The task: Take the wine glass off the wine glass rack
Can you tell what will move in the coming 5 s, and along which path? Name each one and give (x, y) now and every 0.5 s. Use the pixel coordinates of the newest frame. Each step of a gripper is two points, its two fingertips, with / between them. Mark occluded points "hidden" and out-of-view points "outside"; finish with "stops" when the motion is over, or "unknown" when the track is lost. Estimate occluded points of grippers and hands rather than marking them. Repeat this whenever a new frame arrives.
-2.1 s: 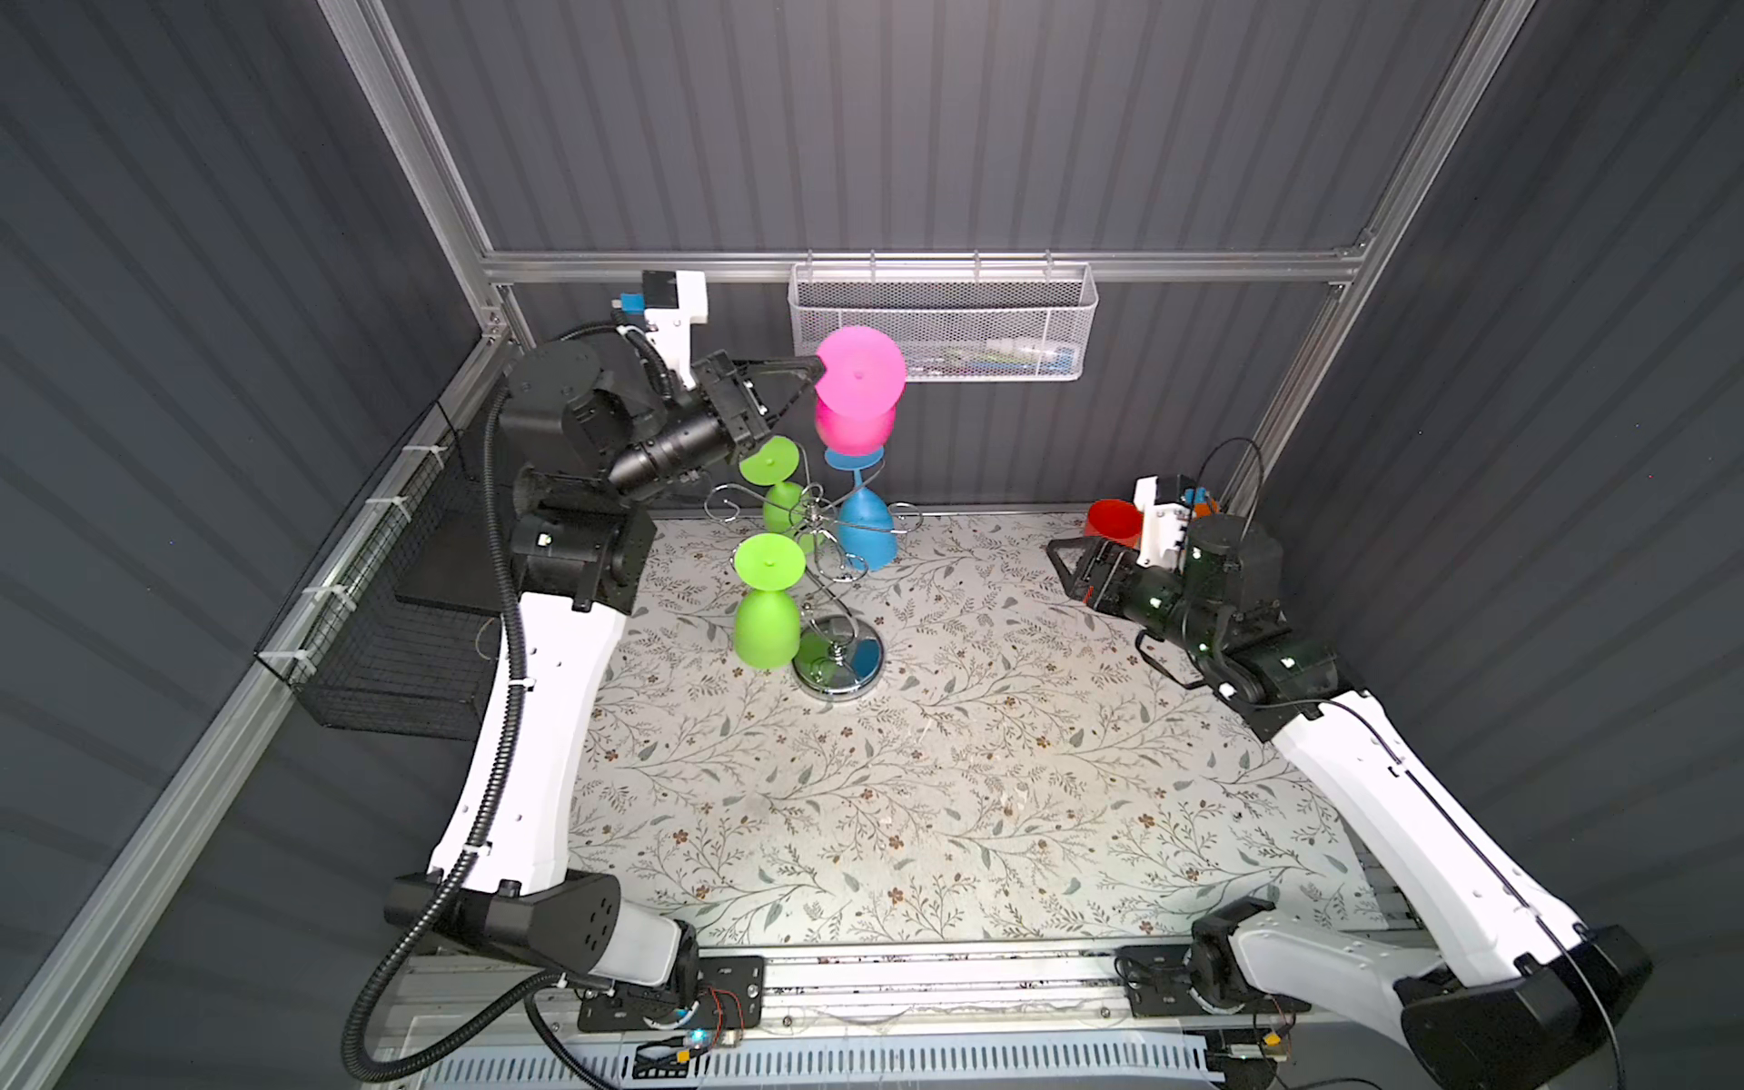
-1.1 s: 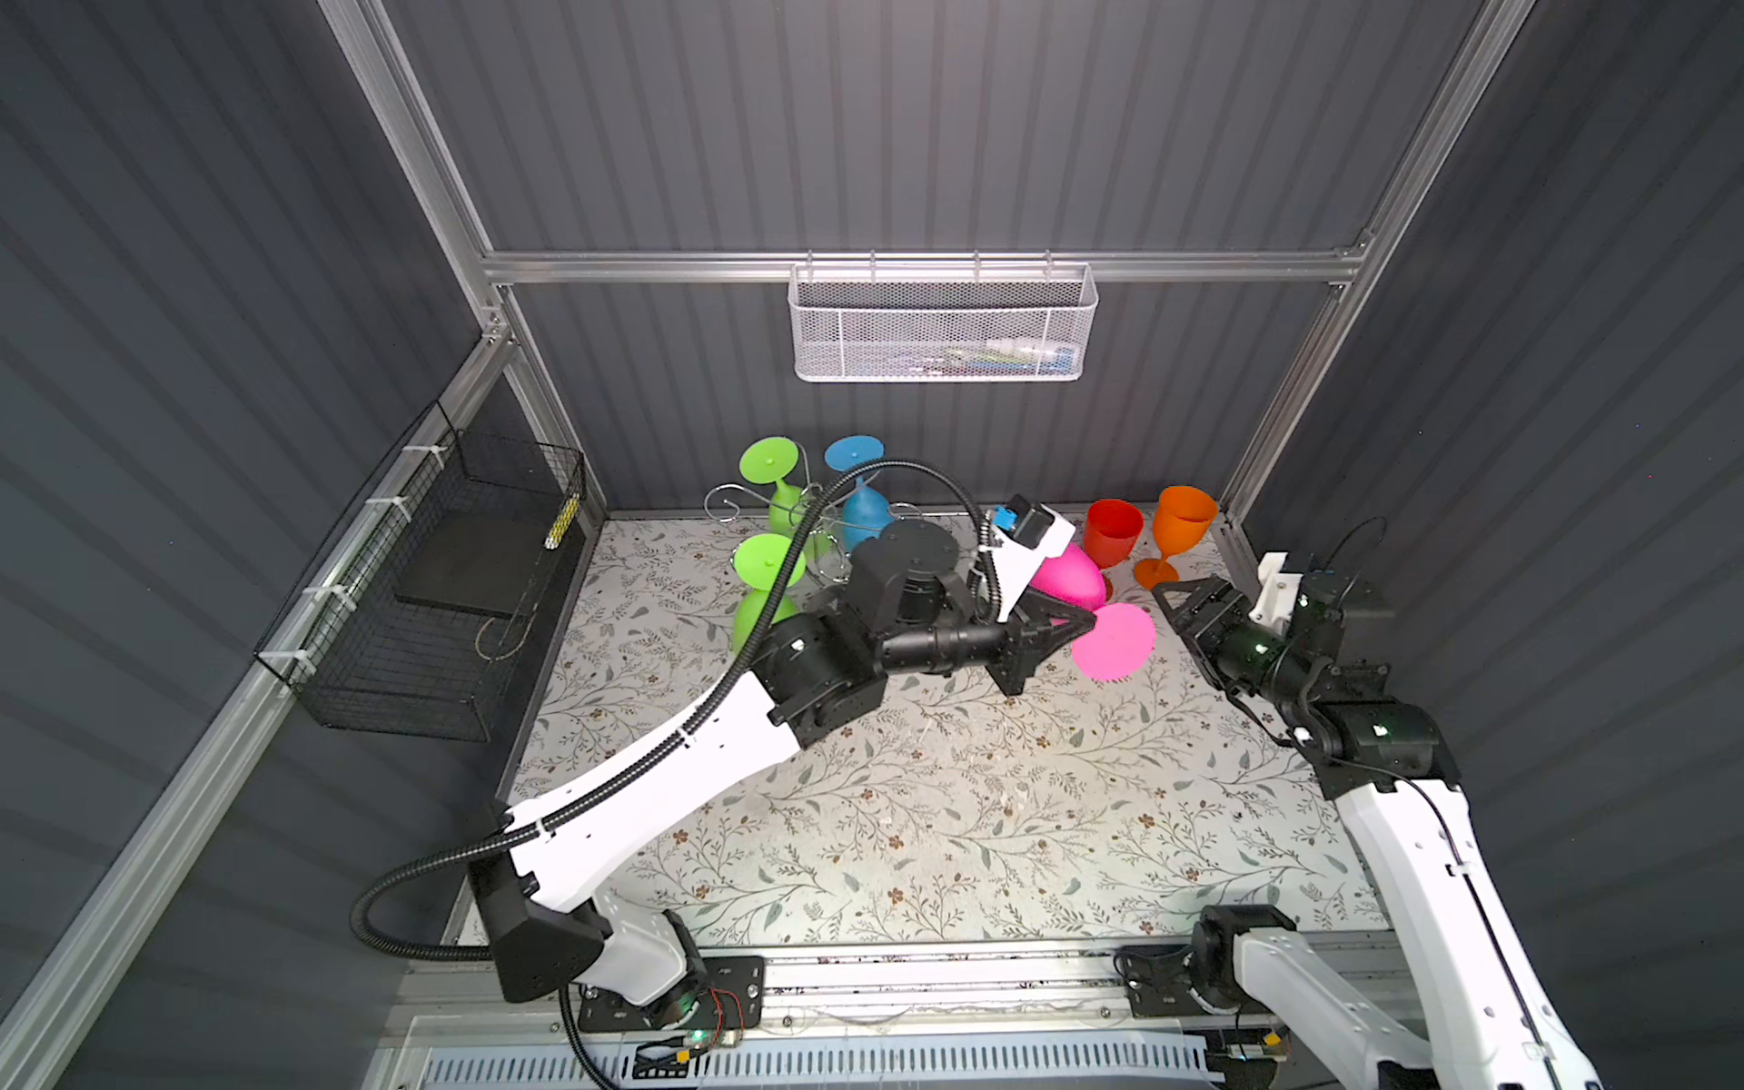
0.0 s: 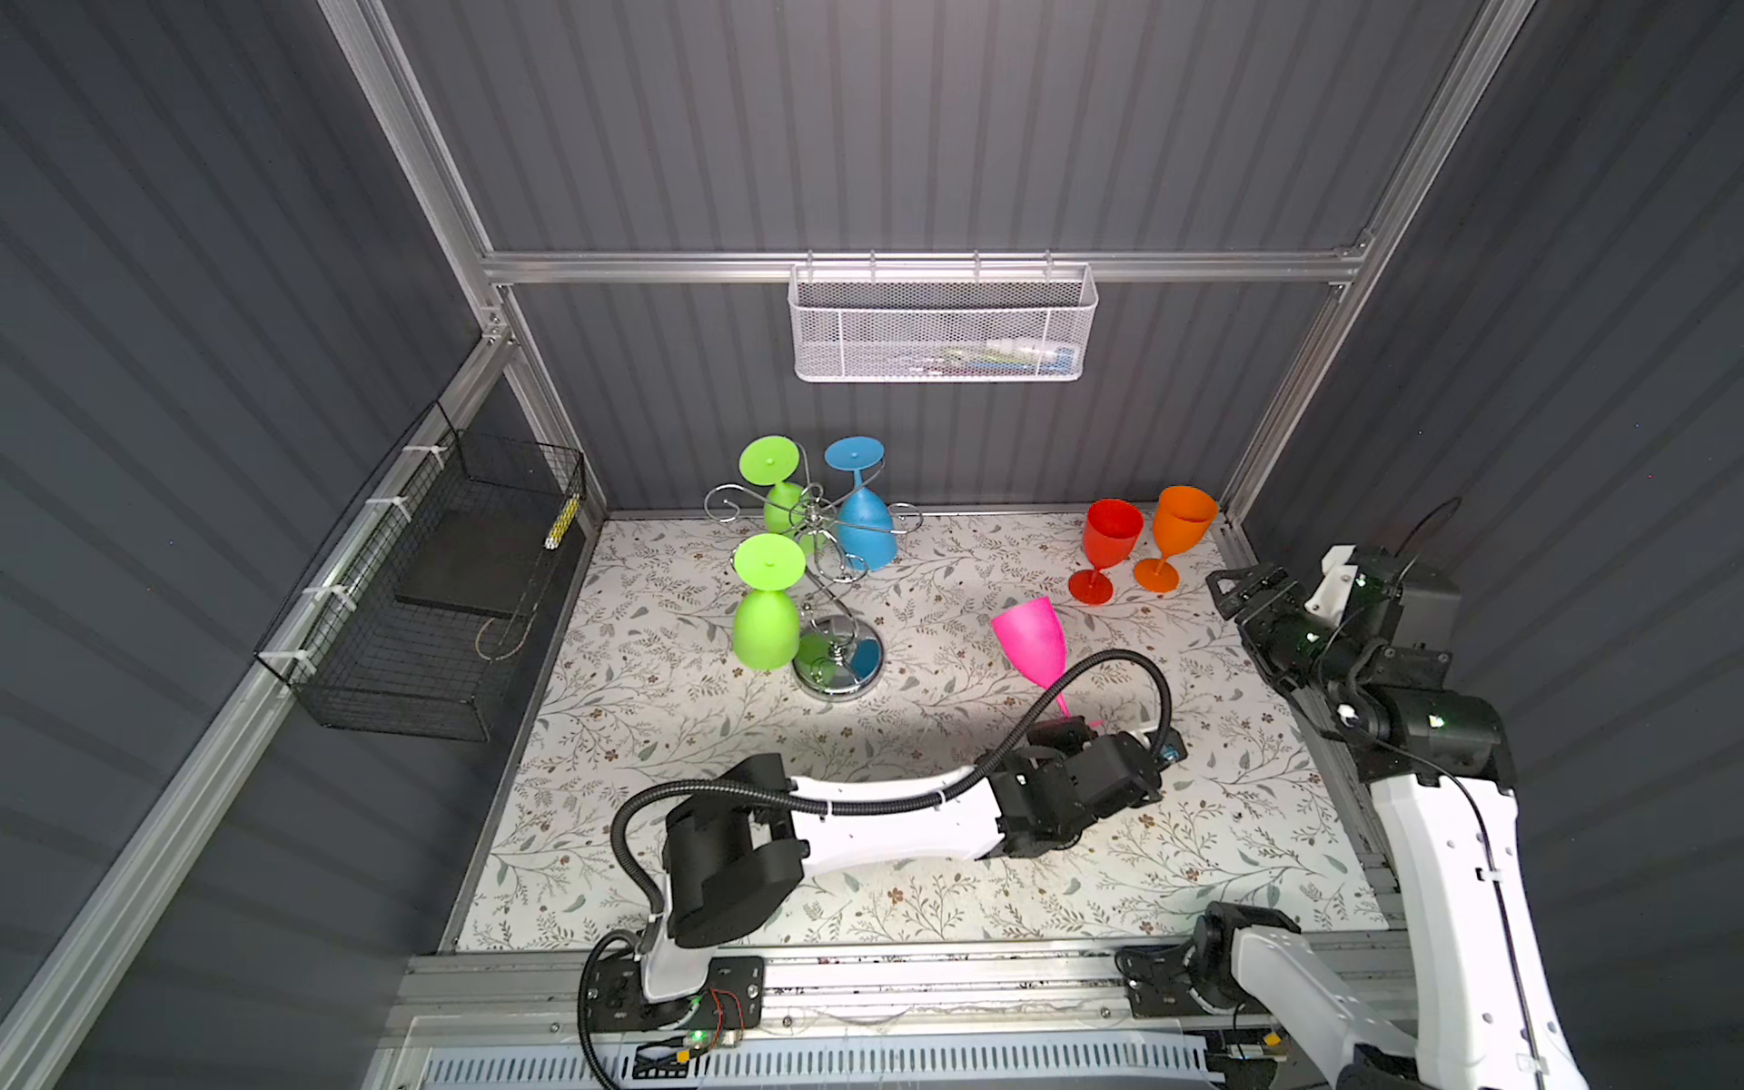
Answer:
pink wine glass: (1038, 654) (1037, 651) (1038, 644) (1042, 636) (1033, 634) (1029, 629) (1029, 628) (1027, 622) (1030, 595) (1043, 560) (1058, 537)
robot's left gripper: (1086, 730)/(1087, 732) (1067, 724)/(1067, 725) (1066, 719)/(1066, 719) (1069, 712)/(1069, 713) (1053, 704)/(1053, 705) (1052, 699)/(1052, 700) (1044, 692)/(1043, 693) (1045, 677)/(1042, 693) (1033, 669)/(1032, 704) (1014, 680)/(1028, 726) (996, 731)/(1020, 793)
robot's right gripper: (1210, 576)/(1239, 622) (1138, 531)/(1188, 555) (1076, 534)/(1131, 536) (1051, 554)/(1101, 548) (1050, 578)/(1094, 570) (1042, 594)/(1078, 586) (1050, 595)/(1062, 593) (1056, 589)/(1058, 588) (1058, 565)/(1061, 565) (1081, 534)/(1084, 533) (1097, 517)/(1099, 517)

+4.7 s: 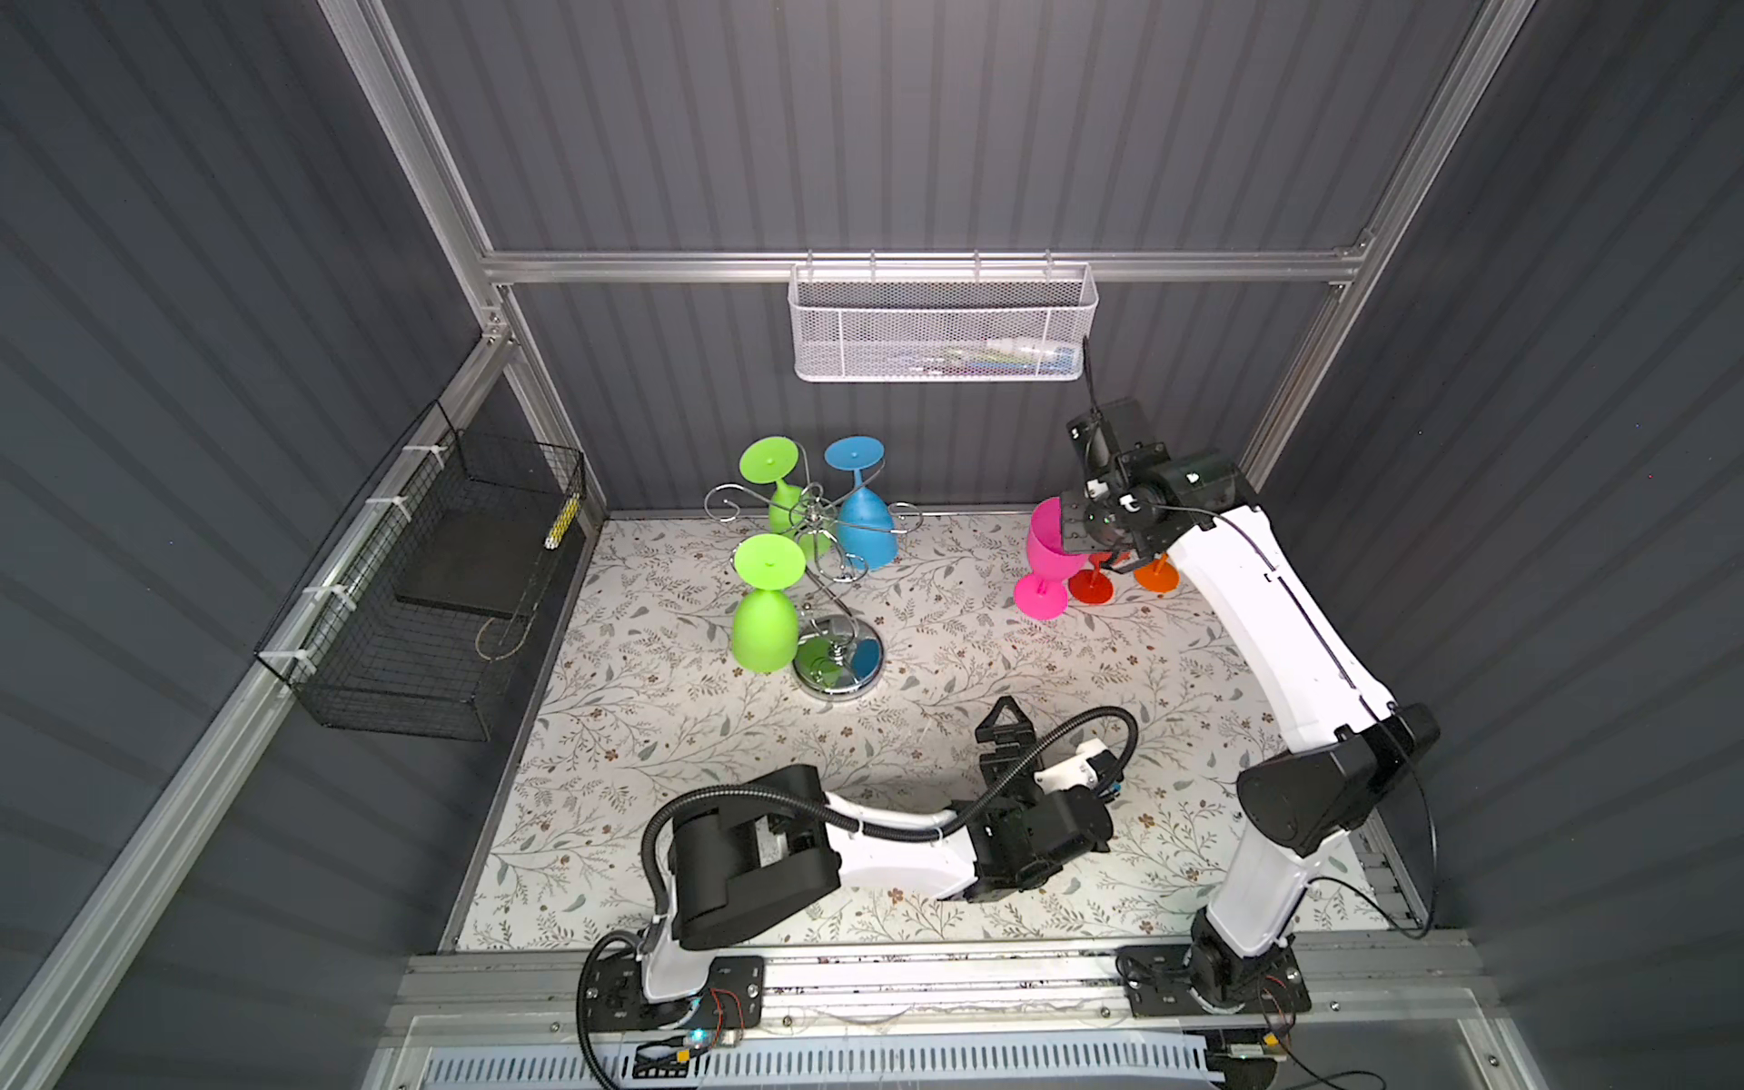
robot's left gripper: (1008, 701)/(1025, 753) (987, 747)/(1020, 814) (935, 802)/(972, 872) (908, 807)/(956, 874) (897, 809)/(945, 874) (904, 803)/(953, 867) (913, 783)/(972, 843) (897, 743)/(981, 789) (826, 679)/(927, 707) (694, 624)/(791, 627) (727, 608)/(833, 625)
robot's right gripper: (1090, 528)/(1092, 528) (1099, 511)/(1102, 511) (1071, 526)/(1073, 526) (1060, 524)/(1062, 524) (1054, 526)/(1066, 526) (1046, 513)/(1084, 512) (1062, 517)/(1111, 520) (1034, 585)/(1084, 585) (1024, 581)/(1073, 580) (1010, 584)/(1059, 580) (995, 589)/(1043, 581)

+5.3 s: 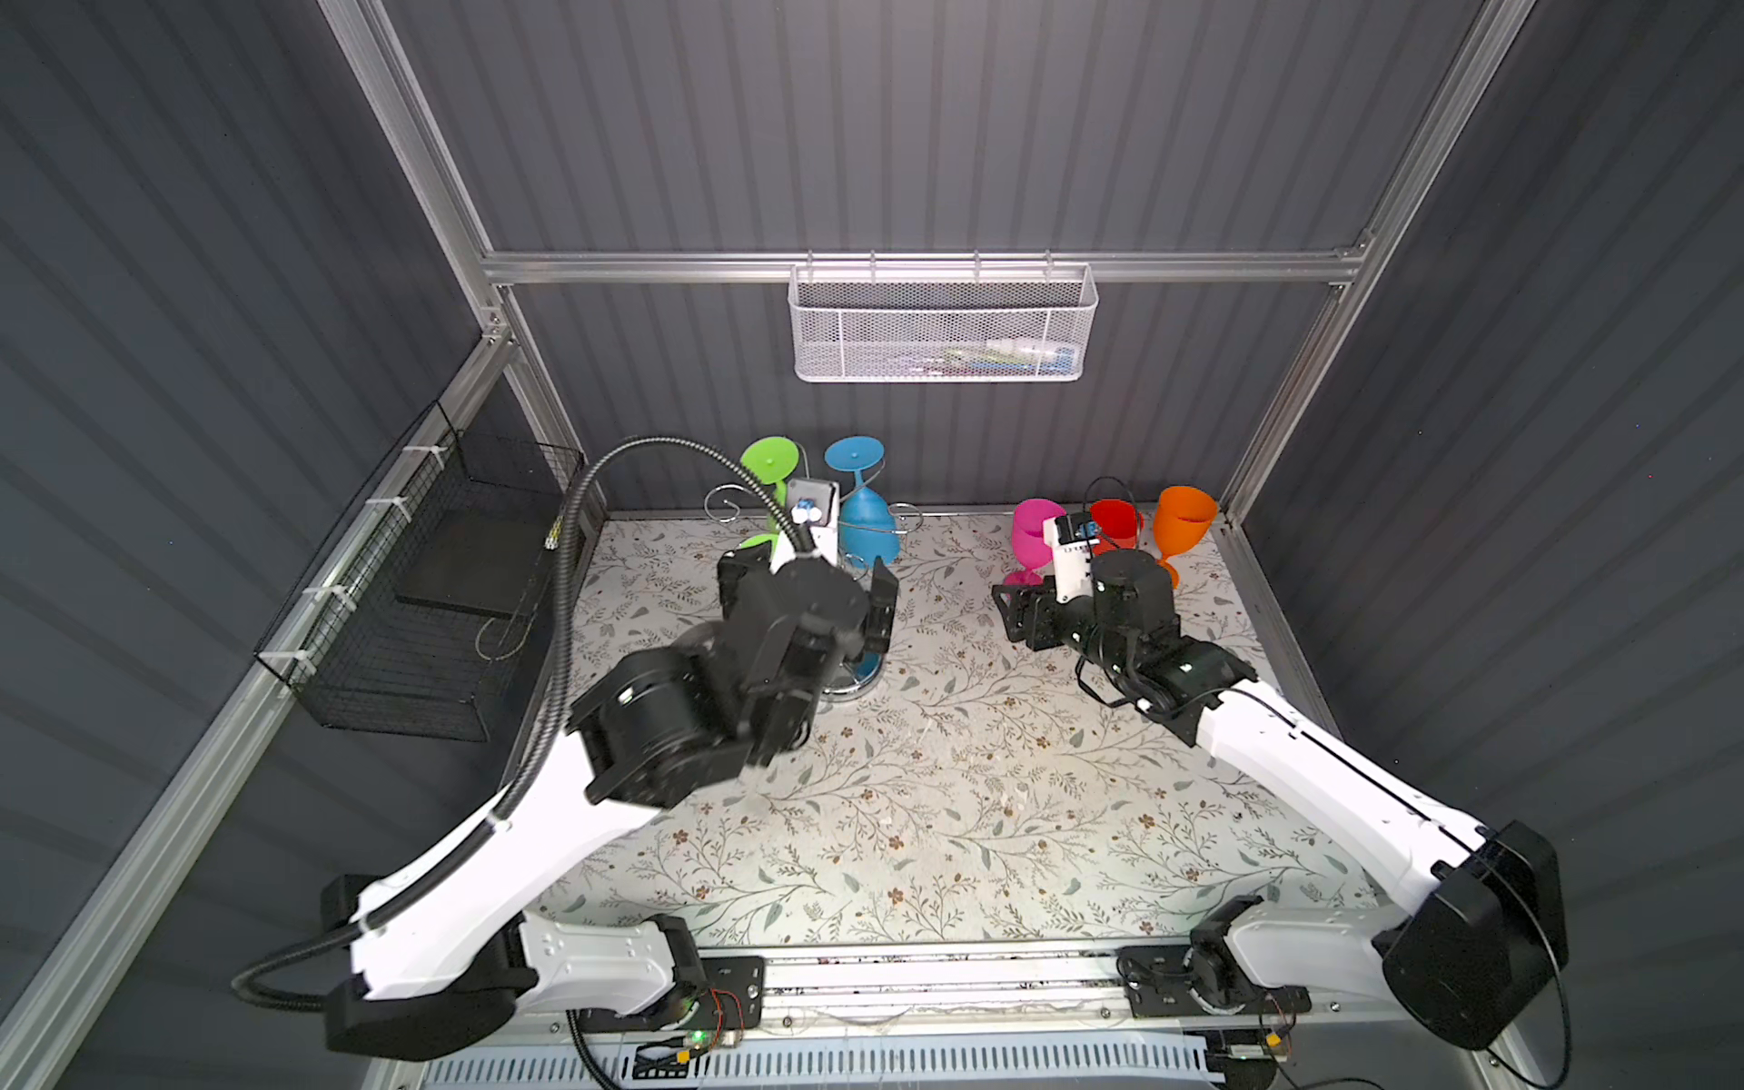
robot's left gripper: (776, 548)/(876, 564) (760, 524)/(845, 528) (712, 524)/(786, 502) (714, 549)/(764, 513) (730, 556)/(772, 521) (735, 552)/(774, 517) (739, 552)/(773, 520) (744, 555)/(769, 531) (753, 562)/(773, 541) stops
robot's right gripper: (994, 590)/(1042, 581) (1005, 580)/(1056, 571) (991, 589)/(1040, 575) (961, 604)/(1007, 582) (872, 674)/(911, 627) (847, 667)/(887, 615) (842, 657)/(882, 604) stops

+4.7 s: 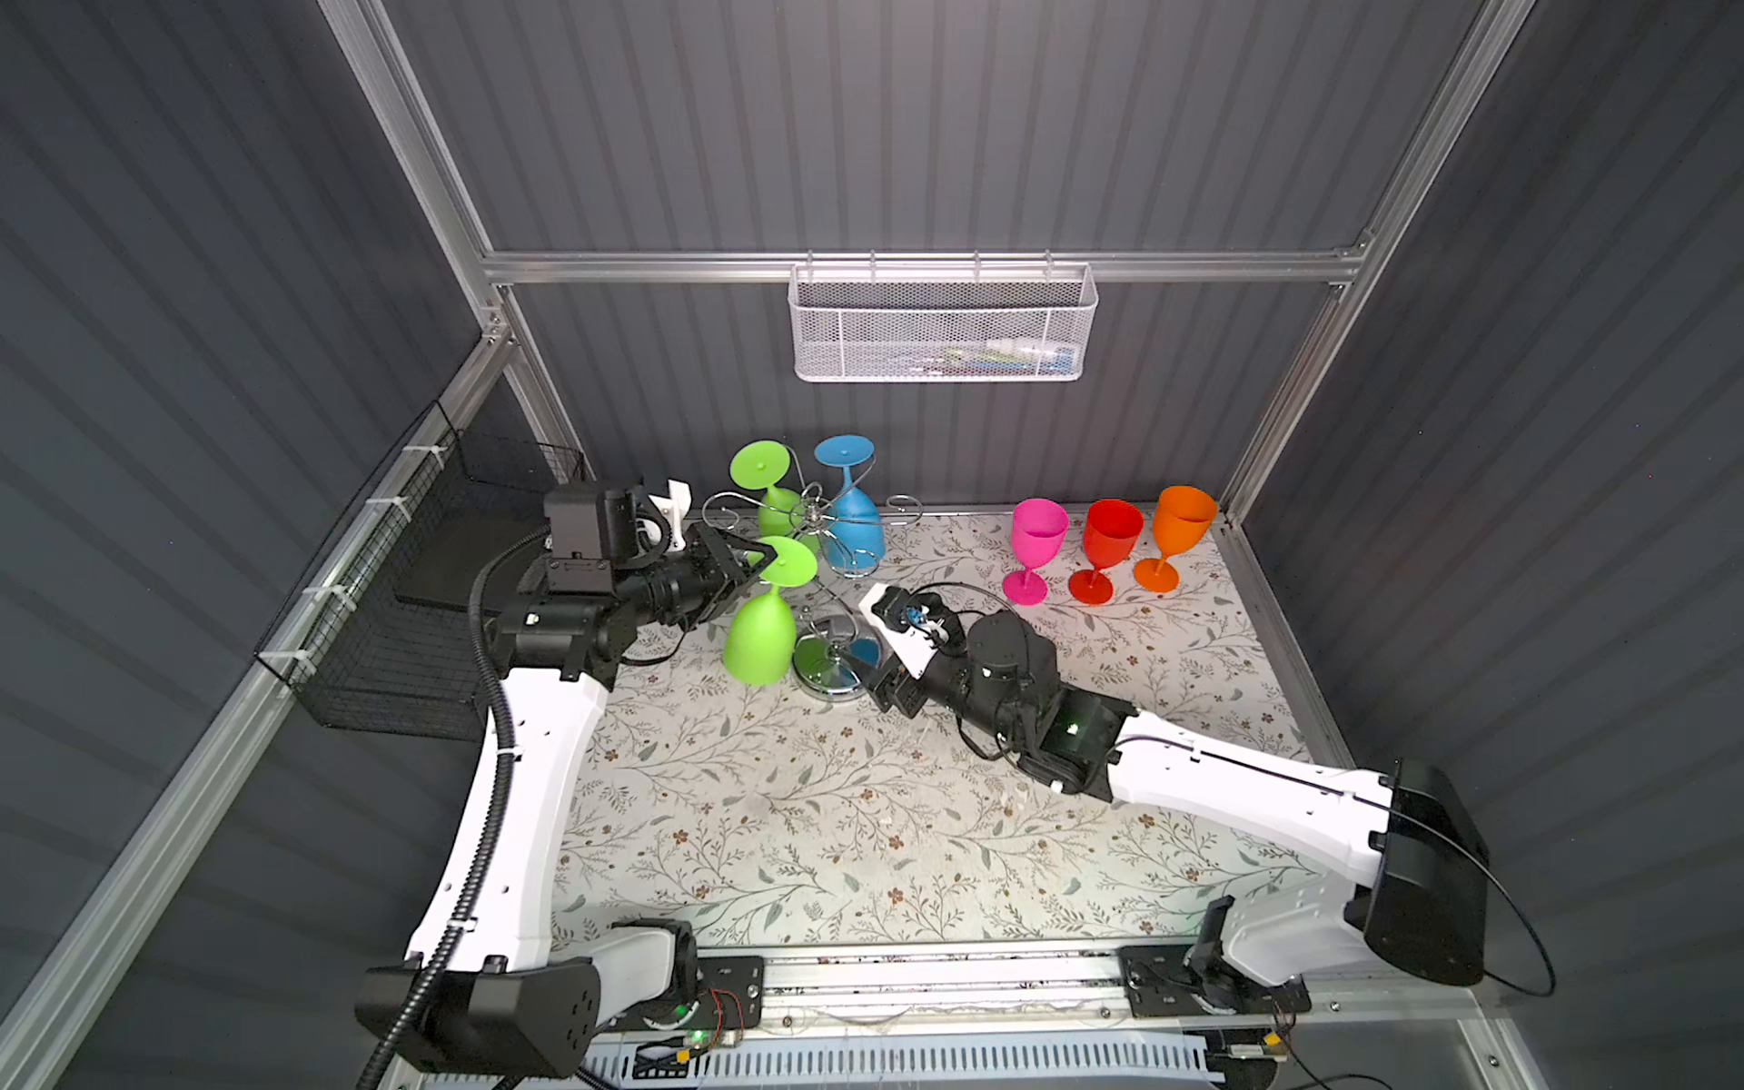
green wine glass: (766, 621) (766, 619) (763, 608) (755, 609) (742, 613) (728, 595) (745, 577) (765, 584) (771, 603) (786, 651) (841, 713)
robot's left gripper: (764, 565)/(774, 552) (767, 562)/(771, 556) (767, 555)/(768, 554) (760, 558)/(761, 557) (748, 560)/(749, 558) (733, 540)/(734, 538) (749, 519)/(750, 517) (763, 533)/(764, 532) (764, 553)/(765, 551) (777, 610)/(778, 609) (834, 697)/(835, 697)
robot's right gripper: (838, 651)/(879, 599) (838, 650)/(880, 599) (838, 650)/(880, 598) (839, 649)/(881, 598) (839, 649)/(881, 598) (840, 648)/(883, 597) (842, 649)/(885, 598) (843, 650)/(885, 599) (853, 659)/(896, 609) (892, 673)/(937, 626) (1004, 637)/(1053, 629)

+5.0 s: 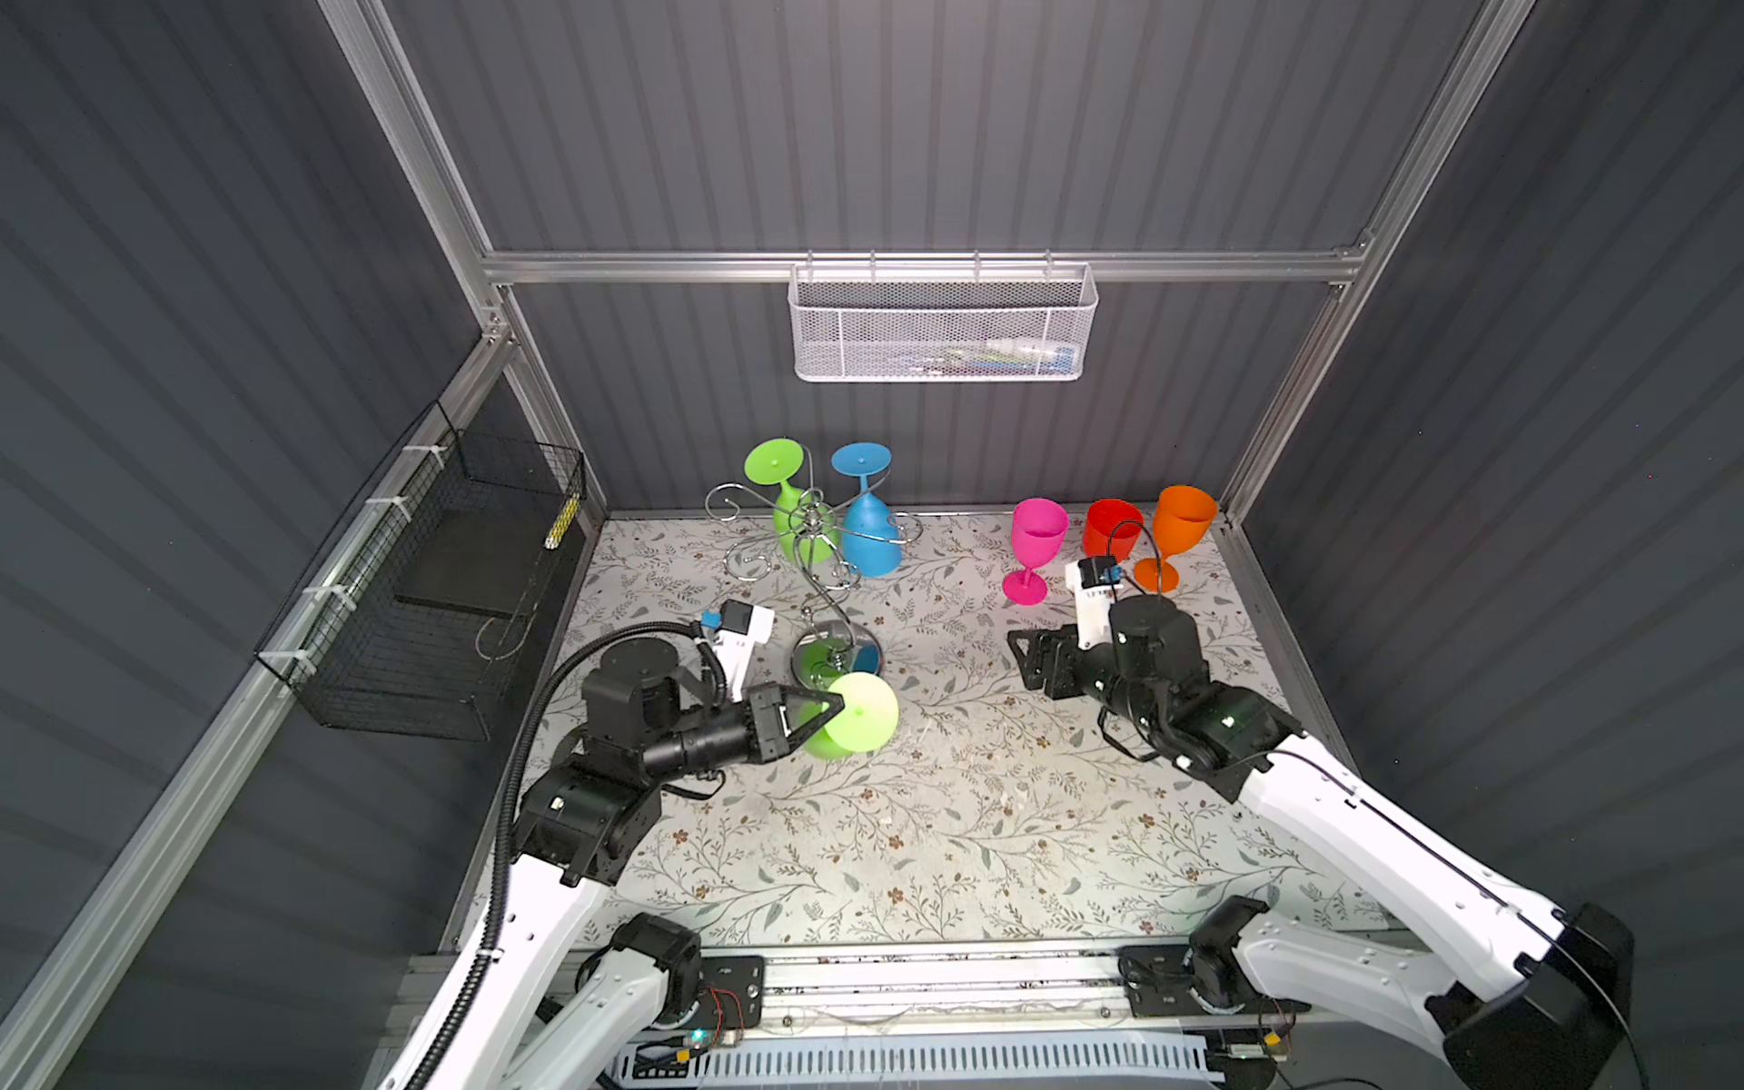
green wine glass: (845, 717) (940, 744) (1000, 706) (1005, 684) (1011, 676) (1003, 659) (1004, 647) (1007, 642) (1005, 638) stops
robot's left gripper: (840, 701)/(841, 701) (956, 759)/(958, 760) (1058, 779)/(1059, 781) (1052, 758)/(1052, 759) (1037, 748)/(1037, 749) (1028, 724)/(1028, 725) (1027, 713)/(1027, 715) (1019, 701)/(1019, 702) (1016, 692)/(1016, 693) stops
robot's right gripper: (1009, 636)/(1059, 631) (1064, 628)/(1108, 647) (1128, 602)/(1170, 639) (1153, 559)/(1198, 591) (1055, 580)/(1107, 583) (1027, 588)/(1078, 581) (1003, 593)/(1050, 580) (1009, 592)/(1053, 579) (1013, 596)/(1054, 583) (1012, 601)/(1047, 591) (1012, 606)/(1026, 601)

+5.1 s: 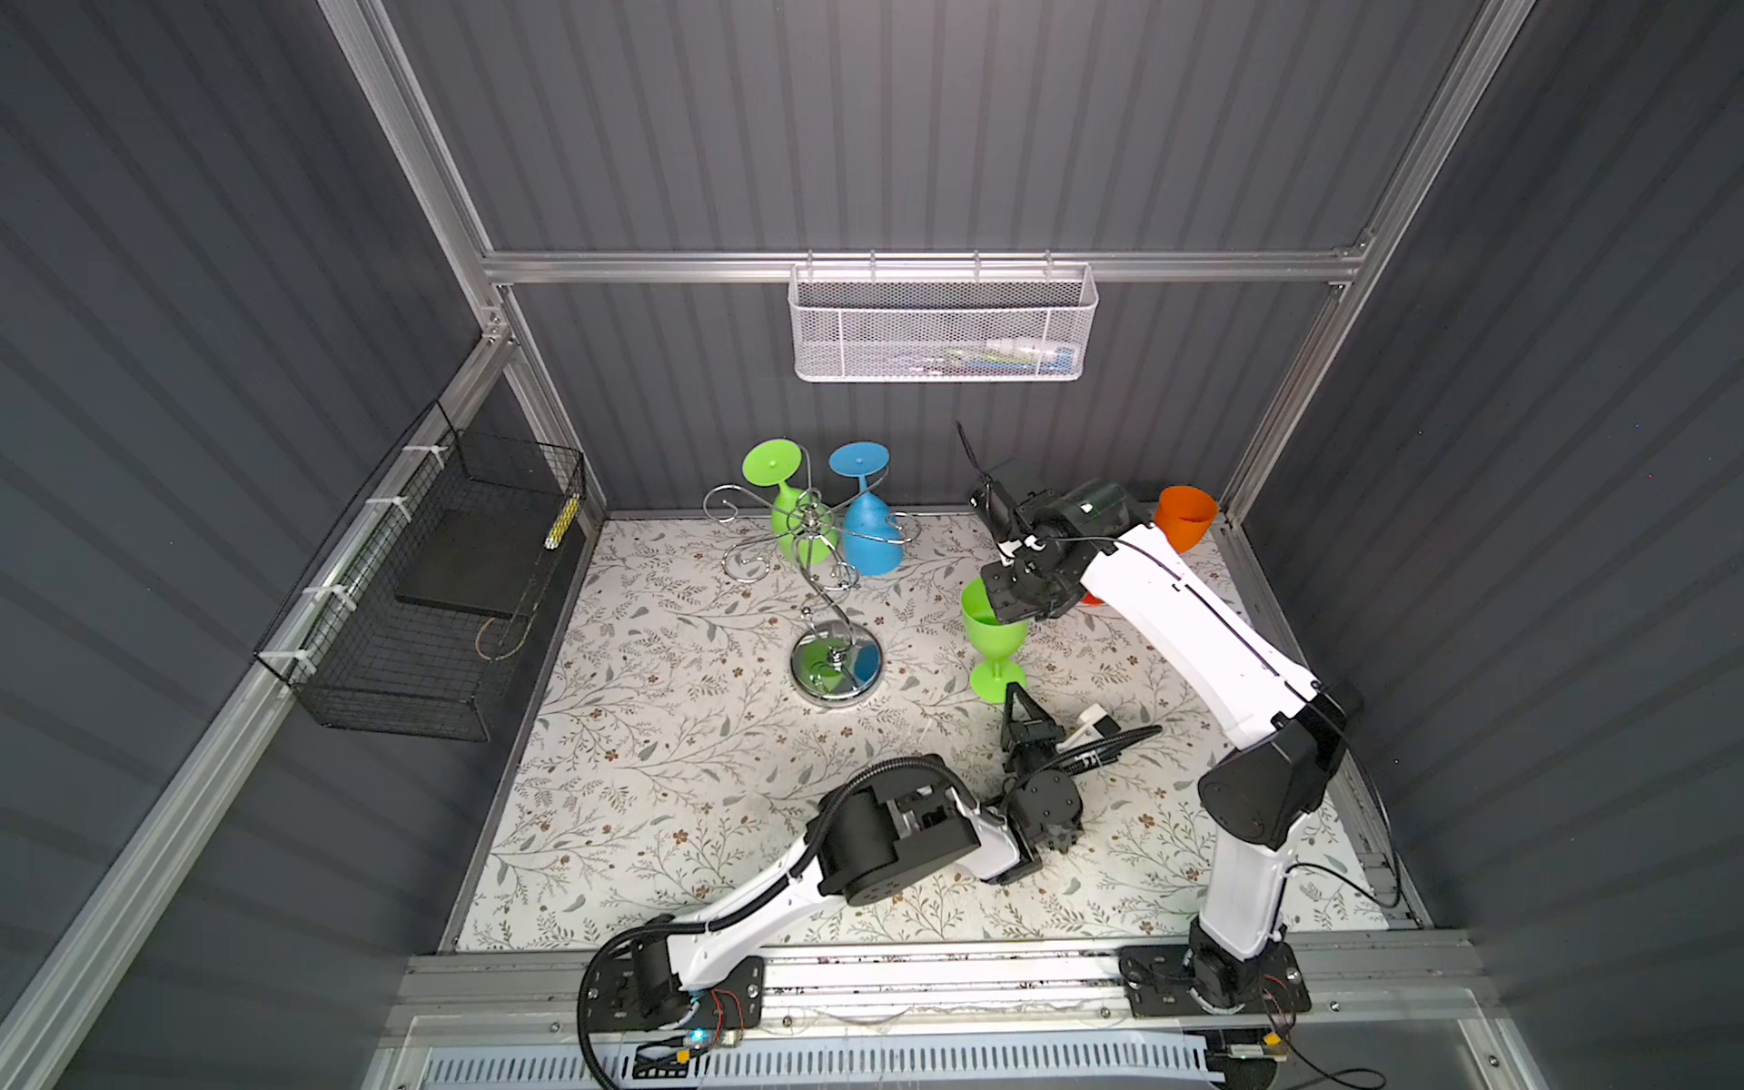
green wine glass: (995, 629) (992, 623) (993, 614) (999, 626) (1004, 634) (959, 632) (885, 557) (868, 536) stops
robot's left gripper: (1011, 682)/(1011, 683) (1006, 676)/(1006, 676) (1000, 671)/(1000, 672) (1000, 695)/(1000, 697) (1008, 724)/(1009, 727) (971, 738)/(972, 739) (951, 732)/(964, 744) (944, 678)/(1011, 730) (940, 671)/(1015, 726) (868, 667)/(952, 714) (762, 689)/(852, 714)
robot's right gripper: (1013, 604)/(1024, 600) (1019, 590)/(1021, 590) (1022, 579)/(1024, 579) (1030, 589)/(1032, 589) (1034, 592)/(1035, 592) (1090, 531)/(1092, 531) (1082, 563)/(1084, 563) (1066, 554)/(1107, 558) (1066, 561)/(1114, 567) (1044, 571)/(1087, 581) (1000, 577)/(1038, 588)

